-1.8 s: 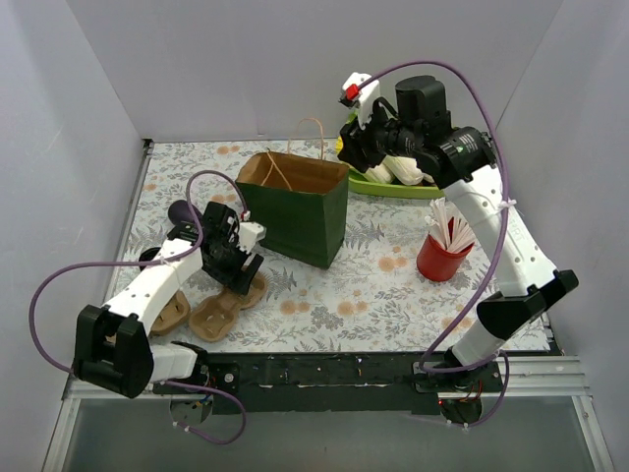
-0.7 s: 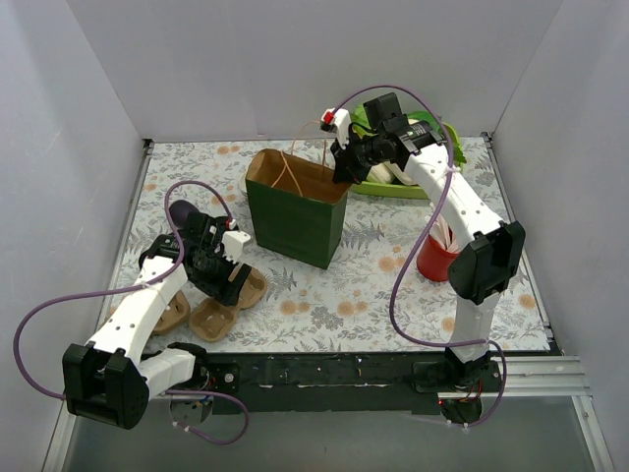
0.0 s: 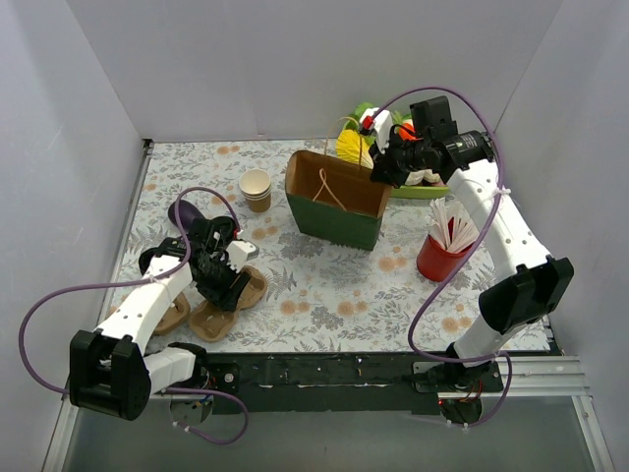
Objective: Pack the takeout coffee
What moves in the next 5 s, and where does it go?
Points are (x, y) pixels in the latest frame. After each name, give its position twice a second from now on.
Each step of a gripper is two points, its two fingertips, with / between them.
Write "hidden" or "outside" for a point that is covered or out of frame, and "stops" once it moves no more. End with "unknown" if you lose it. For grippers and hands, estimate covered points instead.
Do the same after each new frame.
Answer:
green paper bag: (337, 200) (337, 207) (336, 206) (339, 208) (341, 213) (335, 227) (330, 222) (326, 219) (329, 219) (327, 227) (335, 231)
brown pulp cup carrier: (228, 304) (228, 304) (228, 304) (234, 280) (258, 150) (306, 113) (306, 138) (317, 160) (324, 182) (329, 202) (335, 235)
robot's left gripper: (222, 298)/(235, 309) (221, 298)/(233, 308) (223, 300)/(232, 308) (229, 283)/(237, 290) (248, 144)/(257, 152) (301, 121)/(308, 129) (296, 142)/(303, 152) (308, 163)/(314, 173) (315, 184)/(319, 194) (322, 207)/(325, 218) (325, 231)/(327, 243)
robot's right gripper: (371, 177)/(371, 177) (371, 183)/(371, 183) (370, 182)/(370, 182) (373, 189)/(373, 189) (377, 197)/(377, 197) (362, 201)/(362, 201) (358, 196)/(358, 196) (356, 191)/(356, 191) (356, 193)/(356, 193) (359, 194)/(359, 194) (363, 196)/(363, 196)

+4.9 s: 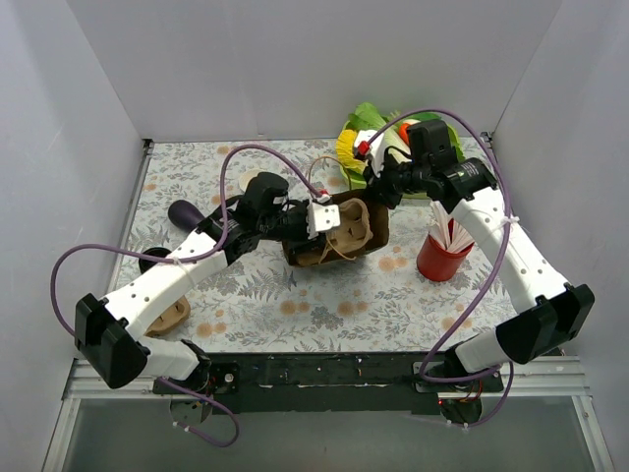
green paper bag: (335, 229) (336, 240) (340, 245) (339, 244) (334, 241) (330, 252) (331, 261) (326, 256) (323, 242) (324, 225) (322, 220)
brown pulp cup carrier: (334, 233) (337, 244) (341, 246) (339, 245) (335, 244) (330, 255) (330, 265) (327, 265) hidden hidden hidden
robot's left gripper: (326, 231)/(328, 243) (326, 237)/(328, 249) (328, 244)/(331, 255) (327, 247)/(331, 258) (325, 241)/(328, 251) (323, 261)/(324, 272) (319, 254)/(320, 265) (318, 254)/(319, 265) (315, 251)/(316, 262) (318, 235)/(321, 246) (319, 225)/(331, 255)
robot's right gripper: (363, 195)/(363, 195) (364, 211)/(364, 211) (367, 214)/(367, 214) (371, 212)/(377, 194) (366, 232)/(367, 225) (374, 191)/(381, 176) (373, 215)/(379, 197) (371, 227)/(376, 209) (369, 223)/(374, 206) (371, 209)/(376, 194) (371, 207)/(377, 192)

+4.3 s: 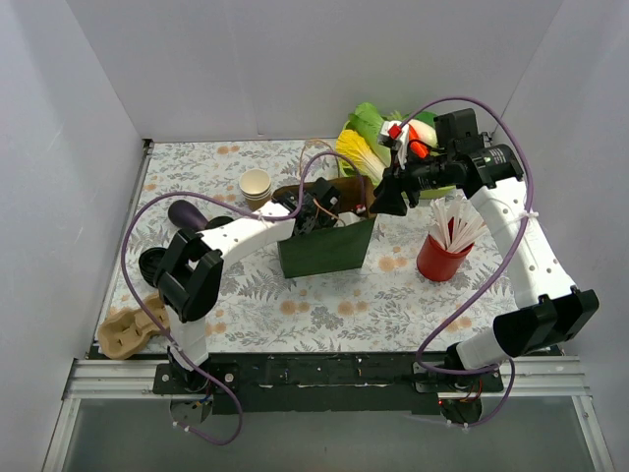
green paper bag: (324, 227) (323, 222) (322, 216) (320, 212) (325, 218) stops
robot's left gripper: (316, 240)/(318, 250) (318, 232)/(326, 258) (326, 208)/(342, 236) (329, 198)/(348, 226) (339, 131)/(366, 163) (257, 105)/(294, 130) (220, 211)/(241, 238) (219, 211)/(223, 244) (222, 206)/(223, 238) (220, 209)/(220, 240) (220, 215)/(220, 242)
robot's right gripper: (369, 209)/(374, 194) (371, 208)/(377, 194) (371, 202)/(378, 189) (373, 181)/(382, 170) (359, 155)/(368, 146) (365, 137)/(376, 127) (373, 196)/(383, 185) (375, 206)/(385, 194) (377, 212)/(387, 201) stops

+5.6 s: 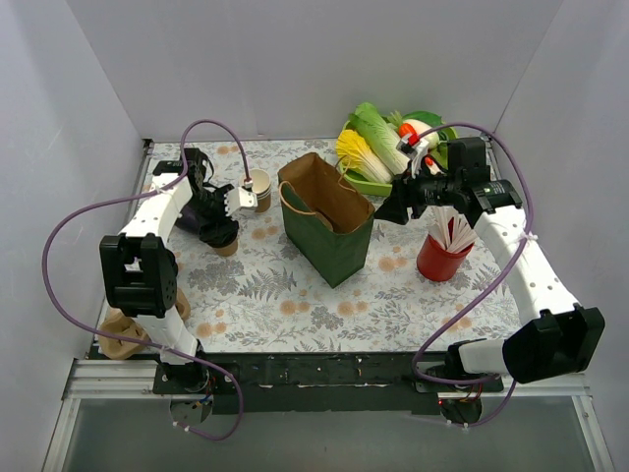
green paper bag: (325, 218) (325, 218) (326, 218) (325, 219) (324, 220) (327, 260) (327, 262) (327, 251) (328, 250) (326, 242) (327, 234)
brown pulp cup carrier: hidden hidden hidden hidden (322, 228) (324, 270) (323, 261) (323, 242) (324, 242) (325, 239) (327, 235)
coffee cup with black lid: (223, 235) (224, 232) (230, 208) (233, 198) (227, 168) (217, 144) (213, 149) (224, 170) (248, 201) (279, 222) (302, 226)
robot's left gripper: (220, 220)/(223, 242) (215, 216)/(227, 236) (213, 187)/(233, 203) (216, 186)/(236, 201) (204, 149)/(228, 167) (192, 135)/(221, 154) (182, 145)/(213, 164) (195, 157)/(223, 177) (225, 195)/(242, 221) (250, 192)/(261, 220) (288, 207)/(293, 239)
robot's right gripper: (374, 213)/(384, 203) (364, 199)/(374, 188) (344, 201)/(353, 192) (350, 185)/(350, 185) (345, 178)/(345, 178) (330, 233)/(330, 233) (339, 226)/(339, 226) (336, 230)/(336, 230) (335, 230)/(335, 230) (335, 213)/(335, 213) (340, 211)/(340, 211)

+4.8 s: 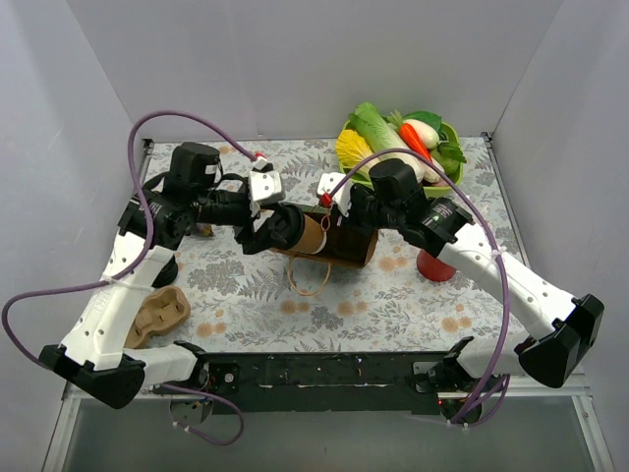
green paper bag: (325, 236) (327, 234) (327, 238) (326, 243) (325, 246) (318, 256) stops
robot's left gripper: (282, 209)/(287, 240) (289, 203)/(292, 236) (305, 214)/(301, 247) (315, 223)/(308, 254) (311, 234)/(303, 263) (301, 240)/(294, 268) (302, 237)/(296, 265) (300, 237)/(294, 264) (299, 234)/(293, 261) (302, 234)/(297, 261) (302, 229)/(299, 256)
robot's right gripper: (337, 215)/(337, 215) (337, 213)/(337, 213) (337, 212)/(337, 212) (335, 214)/(335, 214) (338, 215)/(338, 215) (333, 225)/(333, 225) (329, 226)/(329, 226) (327, 227)/(327, 227) (325, 231)/(325, 231) (326, 230)/(326, 230) (327, 225)/(327, 225)

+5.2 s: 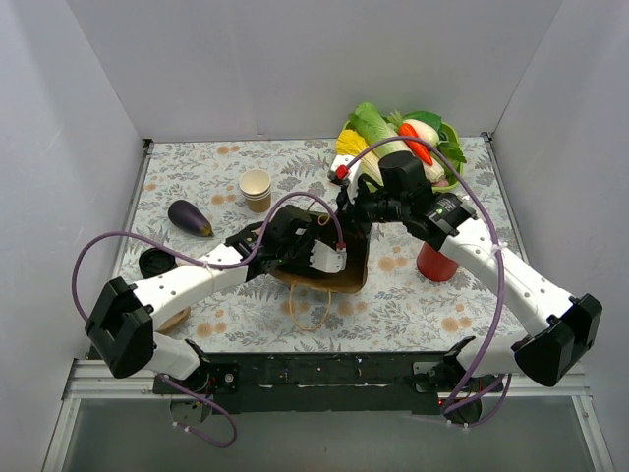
green paper bag: (317, 252) (323, 245) (329, 239) (333, 235) (338, 230) (343, 226) (345, 223) stops
robot's left gripper: (304, 227)/(301, 254) (307, 221)/(306, 247) (309, 213)/(309, 239) (311, 212)/(311, 238) (319, 204)/(321, 230) (319, 202)/(324, 228) (320, 201)/(326, 226) (325, 198)/(333, 221) (324, 200)/(331, 222) (321, 202)/(331, 232) (322, 206)/(335, 240)
robot's right gripper: (328, 223)/(328, 223) (332, 218)/(332, 218) (337, 211)/(337, 211) (340, 208)/(340, 208) (347, 202)/(347, 202) (348, 196)/(348, 196) (351, 192)/(351, 192) (356, 191)/(356, 191) (353, 201)/(353, 201) (356, 194)/(356, 194) (356, 189)/(356, 189)

